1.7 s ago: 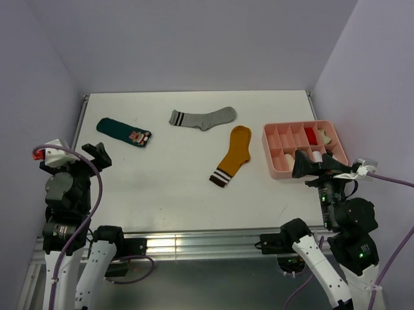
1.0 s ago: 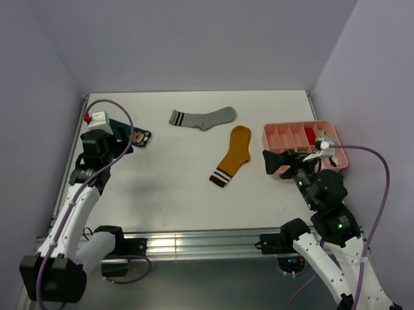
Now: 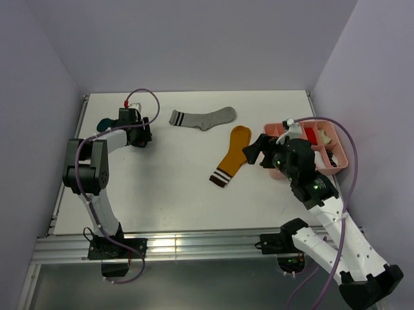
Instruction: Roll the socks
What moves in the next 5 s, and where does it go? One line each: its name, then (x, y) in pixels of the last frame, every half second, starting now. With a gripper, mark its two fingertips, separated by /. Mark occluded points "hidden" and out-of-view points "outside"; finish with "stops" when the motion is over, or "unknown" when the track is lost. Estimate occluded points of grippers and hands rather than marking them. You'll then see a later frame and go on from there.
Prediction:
dark green sock with bear motif: (124, 132) (144, 144) (164, 155) (164, 156) (164, 156) (164, 156) (166, 157) (168, 158) (170, 160) (173, 163) (173, 163)
robot's left gripper: (137, 139)/(150, 137) (162, 149)/(175, 148) (181, 162)/(196, 165) (181, 165)/(194, 173) (181, 168)/(192, 176) (181, 168)/(190, 175) (183, 169)/(189, 173) (187, 171)/(187, 172) (196, 177)/(196, 177) (193, 174)/(193, 174) (192, 172)/(192, 172)
robot's right gripper: (244, 148)/(263, 150) (241, 148)/(259, 150) (241, 149)/(259, 150) (241, 148)/(259, 149) (241, 147)/(259, 148) (241, 148)/(259, 149) (242, 148)/(259, 149) (242, 148)/(259, 149) (240, 146)/(259, 149) (238, 144)/(254, 149) (218, 156)/(228, 159)

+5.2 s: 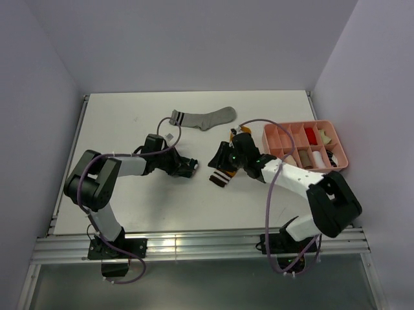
dark green sock with bear motif: (173, 163) (172, 162) (171, 162) (170, 162) (169, 161) (168, 160) (166, 158) stops
robot's left gripper: (192, 170)/(192, 170) (190, 171)/(190, 171) (190, 171)/(190, 171) (191, 171)/(191, 171) (188, 171)/(191, 169) (184, 170)/(189, 168) (181, 168)/(188, 167) (180, 164)/(191, 167) (179, 168)/(188, 173) (181, 169)/(187, 173) (186, 172)/(186, 172)
robot's right gripper: (209, 164)/(215, 166) (198, 165)/(200, 167) (195, 164)/(196, 165) (193, 165)/(193, 165) (191, 164)/(191, 164) (191, 167)/(191, 167) (190, 162)/(193, 163) (206, 163)/(215, 166) (217, 160)/(230, 165) (216, 158)/(228, 163) (215, 158)/(227, 162)

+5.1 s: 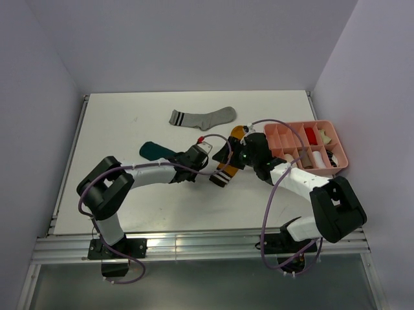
dark green sock with bear motif: (166, 158) (168, 160) (167, 164) (165, 167) (165, 168) (165, 168) (168, 168) (170, 167) (170, 166) (168, 169) (167, 170)
robot's left gripper: (190, 173)/(190, 173) (187, 171)/(187, 171) (187, 172)/(187, 172) (186, 176)/(186, 176) (186, 176)/(186, 176) (186, 176)/(186, 176) (182, 174)/(187, 169) (186, 171)/(196, 172) (189, 177)/(197, 180) (188, 178)/(195, 181) (193, 180)/(193, 180)
robot's right gripper: (214, 157)/(225, 161) (208, 161)/(219, 165) (200, 168)/(208, 171) (192, 167)/(198, 169) (186, 167)/(192, 169) (186, 169)/(187, 169) (192, 169)/(192, 169) (195, 171)/(195, 171) stops

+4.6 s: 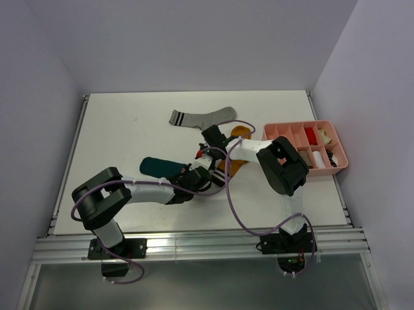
dark green sock with bear motif: (168, 170) (167, 170) (164, 173) (160, 177) (158, 180) (160, 180) (180, 165) (184, 163) stops
robot's left gripper: (190, 179)/(194, 181) (193, 180)/(193, 180) (185, 179)/(185, 179) (182, 184)/(182, 184) (181, 187)/(181, 187) (182, 187)/(182, 187) (187, 170)/(191, 167) (179, 162)/(184, 160) (181, 155)/(186, 153) (181, 156)/(188, 155) (196, 162)/(206, 166)
robot's right gripper: (194, 172)/(194, 172) (193, 171)/(197, 173) (194, 160)/(202, 165) (188, 168)/(196, 171) (180, 175)/(186, 177) (181, 178)/(181, 178) (204, 168)/(204, 168) (208, 167)/(208, 167) stops

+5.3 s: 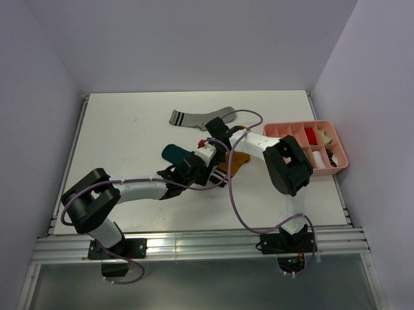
dark green sock with bear motif: (186, 161) (184, 162) (182, 163) (179, 166) (175, 168) (173, 168) (172, 170) (174, 169) (178, 168) stops
robot's left gripper: (200, 167)/(209, 172) (197, 172)/(205, 177) (199, 175)/(203, 177) (194, 178)/(196, 178) (190, 180)/(191, 180) (187, 183)/(189, 182) (187, 183)/(188, 182) (183, 182)/(188, 179) (175, 170)/(182, 168) (180, 166)/(188, 166) (196, 172)/(205, 175)
robot's right gripper: (208, 167)/(208, 167) (206, 168)/(206, 168) (205, 169)/(205, 169) (203, 169)/(210, 171) (197, 166)/(204, 169) (192, 171)/(198, 175) (189, 174)/(191, 176) (192, 175)/(192, 175) (199, 171)/(199, 171) stops

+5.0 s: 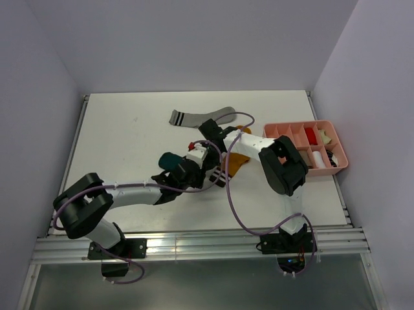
robot's left gripper: (196, 171)/(205, 175) (197, 174)/(205, 178) (199, 176)/(199, 176) (195, 176)/(195, 176) (191, 174)/(191, 174) (191, 172)/(191, 172) (190, 172)/(190, 172) (183, 169)/(190, 166) (187, 163)/(198, 165) (191, 174)/(200, 178) (191, 174)/(201, 178)
robot's right gripper: (202, 171)/(202, 171) (201, 172)/(201, 172) (201, 172)/(201, 172) (198, 157)/(207, 162) (197, 161)/(206, 167) (193, 167)/(200, 172) (193, 168)/(193, 168) (196, 166)/(196, 166) (200, 168)/(200, 168) stops

